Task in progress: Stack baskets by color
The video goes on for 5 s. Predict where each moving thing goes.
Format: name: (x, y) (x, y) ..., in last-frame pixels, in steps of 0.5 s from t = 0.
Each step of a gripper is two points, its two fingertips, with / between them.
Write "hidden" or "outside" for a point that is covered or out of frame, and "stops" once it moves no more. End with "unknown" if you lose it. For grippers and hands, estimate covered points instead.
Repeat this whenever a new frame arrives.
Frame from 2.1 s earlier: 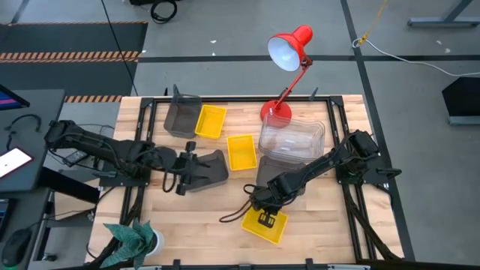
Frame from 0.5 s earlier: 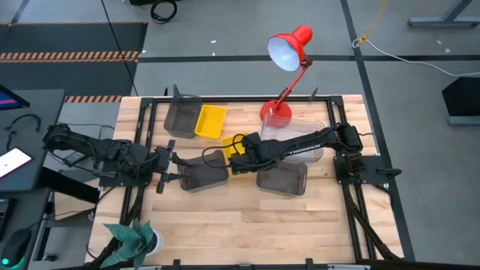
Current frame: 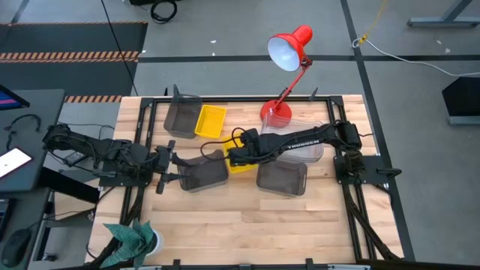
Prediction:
yellow basket: (211, 121) (211, 121) (211, 121) (211, 121) (211, 121) (211, 121) (211, 121) (211, 121) (210, 122) (215, 118) (230, 130)
robot's left gripper: (192, 167)/(190, 177) (195, 161)/(194, 170) (200, 149)/(201, 157) (201, 145)/(203, 152) (203, 144)/(206, 151) (206, 131)/(209, 138) (213, 128)/(214, 136) (210, 132)/(211, 140) (209, 137)/(209, 139) (218, 135)/(218, 135) (237, 149)/(237, 150)
robot's right gripper: (250, 149)/(252, 148) (249, 145)/(253, 143) (245, 136)/(247, 134) (248, 127)/(249, 126) (257, 135)/(257, 135) (265, 144)/(266, 143) (266, 144)/(267, 143) (266, 145)/(266, 144) (265, 145)/(265, 145) (265, 144)/(265, 144) (275, 128)/(275, 127)

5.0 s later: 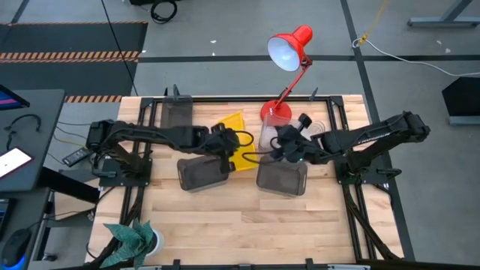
yellow basket: (230, 130) (238, 143) (239, 147) (239, 150) (239, 151) (239, 151) (239, 151) (239, 151) (239, 151) (239, 151) (243, 151)
robot's left gripper: (237, 149)/(237, 150) (243, 162)/(243, 162) (242, 164)/(242, 164) (241, 158)/(243, 166) (225, 175)/(225, 183) (214, 177)/(216, 188) (211, 173)/(214, 180) (211, 172)/(213, 178) (210, 175)/(212, 180) (202, 179)/(201, 184) (191, 189)/(190, 190)
robot's right gripper: (275, 128)/(275, 127) (279, 130)/(280, 129) (279, 130)/(279, 129) (279, 130)/(279, 129) (279, 130)/(280, 130) (276, 132)/(276, 131) (275, 134)/(275, 133) (274, 134)/(275, 134) (273, 137)/(273, 136) stops

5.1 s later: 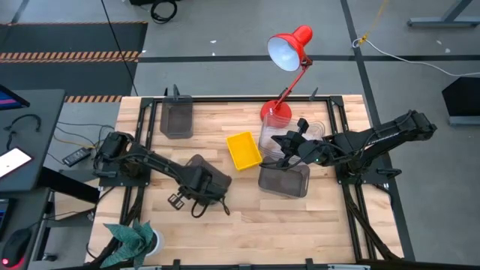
gray translucent basket: (206, 175) (205, 184) (205, 183) (205, 184) (205, 184) (205, 184) (204, 178) (199, 163) (190, 137) (180, 119) (174, 113)
robot's left gripper: (190, 190)/(188, 191) (188, 188)/(188, 188) (195, 189)/(188, 197) (198, 180)/(200, 188) (196, 164)/(199, 170) (193, 159)/(198, 169) (194, 164)/(195, 166) (193, 145)/(193, 146) (188, 110)/(188, 110) (172, 92)/(172, 92) (167, 83)/(167, 83)
robot's right gripper: (272, 137)/(272, 137) (272, 137)/(272, 137) (272, 137)/(272, 137) (269, 141)/(269, 141) (266, 145)/(266, 144) (268, 146)/(268, 146) (270, 150)/(270, 150) (271, 157)/(271, 157) (267, 157)/(267, 157) (267, 155)/(267, 154) (266, 146)/(266, 145)

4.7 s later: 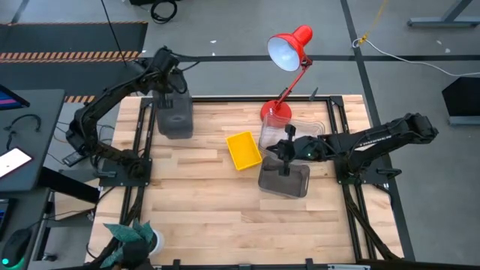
gray translucent basket: (175, 114) (173, 113) (177, 119) (181, 126) (184, 127) (185, 129) (186, 130) (186, 132) stops
gray translucent basket: (177, 117) (176, 117) (179, 124) (182, 130) (184, 132) (186, 133) (186, 135) (187, 137) (187, 138) stops
robot's left gripper: (170, 85)/(170, 85) (170, 86)/(170, 86) (176, 98)/(176, 98) (180, 102)/(180, 102) (183, 105)/(183, 106) (179, 101)/(180, 109) (183, 103)/(183, 107) (182, 110)/(182, 110) (184, 113)/(185, 116) stops

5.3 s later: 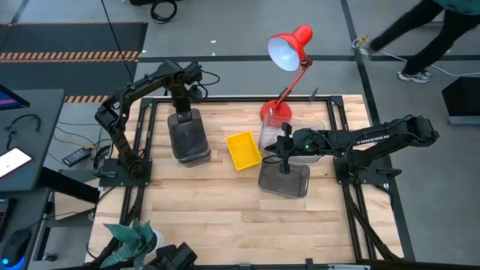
robot's left gripper: (185, 117)/(186, 117) (183, 121)/(183, 121) (181, 114)/(183, 120) (201, 116)/(202, 124) (231, 135)/(231, 143) (257, 164)/(256, 173) (270, 176)/(271, 184) (277, 176)/(278, 189) (283, 176)/(284, 187) (280, 186)/(279, 197) (275, 193)/(274, 196)
robot's right gripper: (265, 149)/(265, 149) (264, 149)/(264, 149) (265, 150)/(265, 149) (270, 160)/(270, 159) (282, 174)/(282, 174) (294, 183)/(294, 183) (296, 178)/(296, 178) (294, 177)/(294, 176) (300, 172)/(300, 172) (301, 167)/(301, 166) (300, 171)/(300, 171)

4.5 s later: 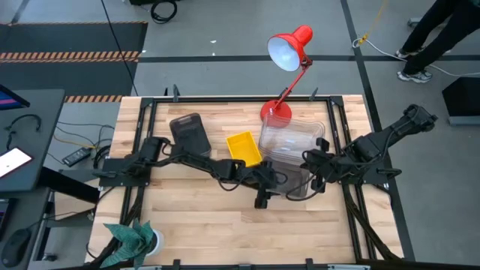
gray translucent basket: (190, 137) (190, 137) (190, 137) (190, 137) (190, 137) (190, 137) (190, 137) (190, 138) (191, 145) (197, 160) (206, 164)
gray translucent basket: (191, 140) (191, 140) (191, 140) (191, 140) (191, 140) (191, 140) (191, 140) (191, 141) (192, 147) (197, 163) (206, 166)
gray translucent basket: (284, 178) (282, 180) (277, 185) (256, 181) (234, 168) (213, 153) (199, 141) (185, 131) (186, 141) (195, 156) (205, 161)
robot's left gripper: (280, 186)/(279, 197) (275, 193)/(274, 196) (268, 201)/(268, 202) (244, 198)/(244, 198) (225, 185)/(225, 185) (198, 170)/(198, 170) (188, 155)/(188, 155) (169, 143)/(168, 143) (170, 153)/(170, 153) (183, 167)/(182, 167) (193, 177)/(193, 177)
robot's right gripper: (301, 167)/(301, 166) (300, 171)/(300, 171) (299, 172)/(299, 172) (299, 172)/(299, 172) (298, 172)/(298, 172) (298, 172)/(299, 172) (298, 173)/(298, 173) (293, 174)/(293, 174) (290, 171)/(290, 171) stops

